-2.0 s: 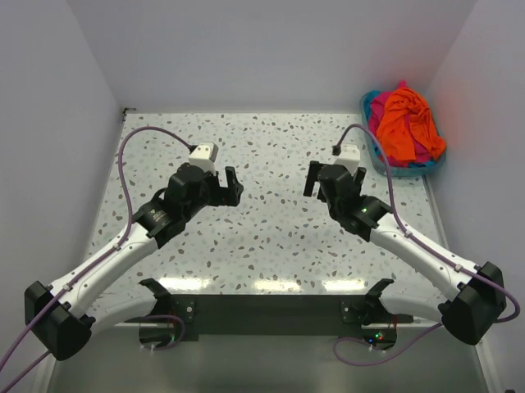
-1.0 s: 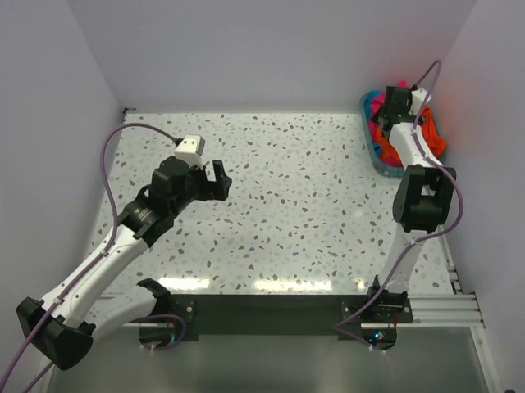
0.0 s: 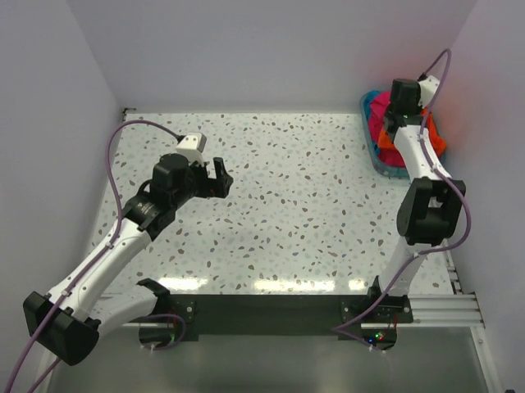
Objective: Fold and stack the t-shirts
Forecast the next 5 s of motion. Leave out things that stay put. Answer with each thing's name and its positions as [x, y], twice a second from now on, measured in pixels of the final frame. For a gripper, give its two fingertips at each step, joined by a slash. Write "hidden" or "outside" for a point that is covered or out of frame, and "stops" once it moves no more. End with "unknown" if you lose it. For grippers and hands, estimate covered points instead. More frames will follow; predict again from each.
orange t-shirt: [409, 124] [377, 118] [282, 148] [259, 185] [259, 185] [259, 185] [259, 184] [258, 183] [259, 182] [263, 175] [264, 137]
robot's left gripper: [204, 176]/[232, 178] [204, 171]/[231, 173] [195, 166]/[224, 165] [199, 185]/[224, 181] [201, 207]/[221, 199] [205, 203]/[213, 199] [204, 194]/[211, 191] [195, 198]/[211, 190] [203, 197]/[203, 197] [193, 158]/[193, 158] [190, 113]/[190, 113]
robot's right gripper: [402, 115]/[402, 115] [356, 79]/[356, 79] [289, 89]/[289, 89] [318, 139]/[335, 145] [255, 201]/[271, 198] [251, 202]/[267, 199] [247, 199]/[263, 196] [242, 200]/[257, 197] [254, 199]/[254, 199] [291, 156]/[291, 156] [327, 101]/[327, 101]

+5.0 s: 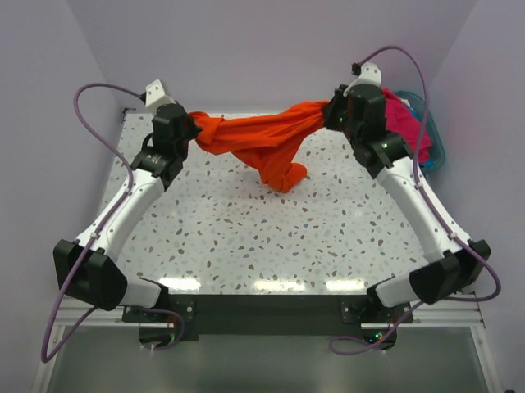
orange t-shirt: [264, 139] [269, 105] [264, 119] [244, 192] [246, 193] [246, 190] [244, 173] [239, 170] stops
robot's left gripper: [189, 117]/[189, 117] [174, 37]/[175, 37] [178, 140]/[178, 140] [166, 183]/[181, 167] [215, 217]/[226, 211] [200, 207]/[207, 201] [193, 153]/[205, 146] [187, 150]/[206, 140] [184, 217]/[195, 209] [187, 224]/[196, 218] [184, 222]/[186, 220]
robot's right gripper: [326, 107]/[326, 107] [352, 15]/[352, 15] [313, 174]/[313, 174] [260, 212]/[284, 210] [300, 142]/[320, 147] [311, 149]/[320, 150] [303, 196]/[305, 197] [294, 180]/[311, 184] [299, 193]/[315, 197] [298, 194]/[314, 198] [300, 199]/[316, 202]

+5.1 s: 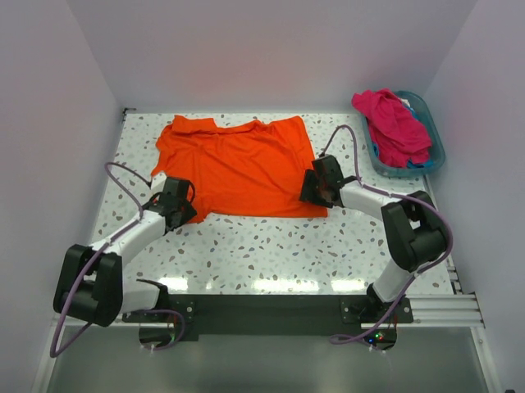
robot's left gripper: [183, 219]/[190, 213] [185, 222]/[192, 217] [179, 219]/[179, 219] [160, 220]/[160, 220] [159, 228]/[174, 216] [176, 239]/[191, 229] [184, 228]/[184, 228] [182, 222]/[182, 222] [182, 220]/[182, 220] [166, 178]/[166, 178] [131, 100]/[131, 100]
robot's right gripper: [301, 198]/[316, 202] [301, 198]/[316, 202] [304, 193]/[318, 198] [308, 190]/[321, 195] [309, 191]/[322, 196] [312, 193]/[327, 198] [318, 192]/[336, 199] [325, 206]/[340, 212] [324, 207]/[328, 209] [333, 176]/[333, 176] [347, 115]/[347, 115]

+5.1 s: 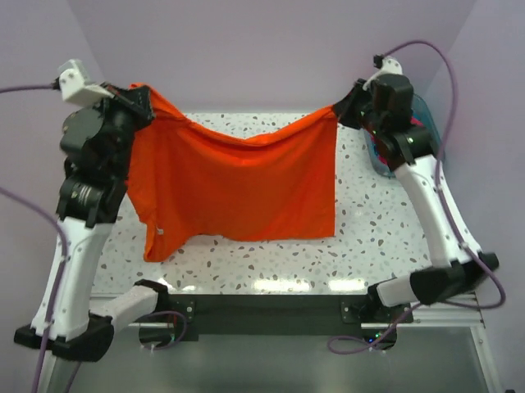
orange t-shirt: [230, 177] [244, 100] [249, 113] [252, 153] [254, 165] [256, 158] [256, 153] stops
robot's left gripper: [144, 86]/[144, 86] [164, 5]/[164, 5] [163, 55]/[163, 55] [198, 203]/[198, 203] [188, 204]/[188, 204] [199, 169]/[199, 169] [204, 154]/[204, 154] [206, 143]/[207, 142] [206, 134]/[206, 134] [205, 137]/[205, 137] [203, 138]/[203, 138]
robot's right gripper: [336, 106]/[336, 106] [335, 49]/[335, 49] [339, 99]/[339, 99] [332, 206]/[332, 206] [342, 210]/[342, 210] [339, 190]/[339, 190] [337, 179]/[337, 179] [337, 177]/[338, 178] [337, 171]/[339, 172] [340, 165]/[341, 166] [342, 165]/[348, 170]

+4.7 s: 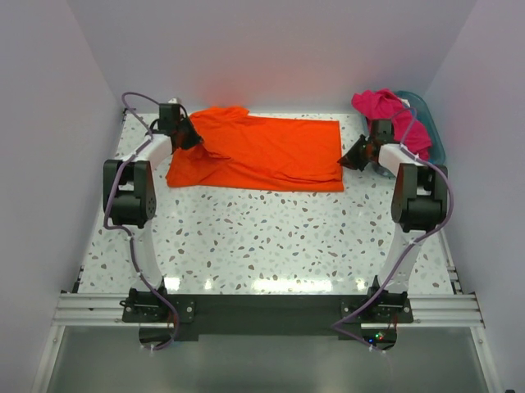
robot's left gripper: [202, 140]/[202, 140] [204, 137]/[204, 137] [204, 138]/[204, 138] [204, 138]/[204, 138] [204, 138]/[204, 138] [201, 141]/[201, 141] [192, 139]/[202, 131] [171, 164]/[180, 155] [172, 191]/[180, 183] [170, 187]/[178, 179] [173, 183]/[176, 180]
robot's right gripper: [339, 161]/[341, 163] [337, 165]/[344, 169] [333, 172]/[341, 175] [332, 177]/[340, 179] [338, 170]/[338, 170] [340, 165]/[341, 165] [334, 158]/[349, 165] [332, 175]/[344, 181] [328, 185]/[338, 189] [329, 187]/[339, 192] [333, 186]/[344, 191]

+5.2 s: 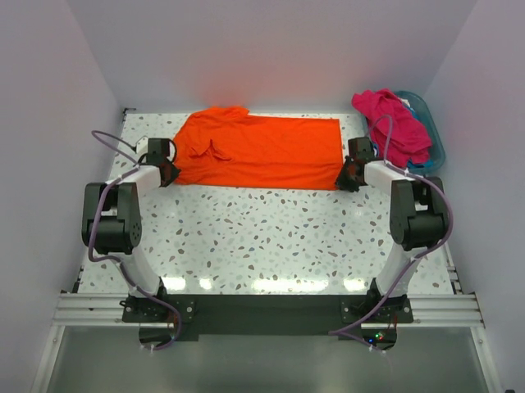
orange t-shirt: [257, 149] [258, 154] [255, 179] [253, 192] stops
robot's left gripper: [171, 177]/[172, 177] [166, 184]/[167, 183] [157, 217]/[158, 216] [162, 200]/[164, 198] [191, 199]/[191, 199] [195, 181]/[196, 181] [179, 168]/[182, 165] [180, 183]/[183, 179] [185, 191]/[186, 190] [188, 192]/[189, 191] [193, 197]/[193, 196]
robot's right gripper: [337, 186]/[341, 188] [344, 193]/[344, 193] [347, 222]/[347, 222] [322, 205]/[333, 208] [238, 193]/[247, 190] [222, 196]/[233, 190] [207, 211]/[216, 202] [213, 200]/[218, 196] [219, 195]/[221, 193] [226, 192]/[227, 192] [226, 194]/[231, 192]

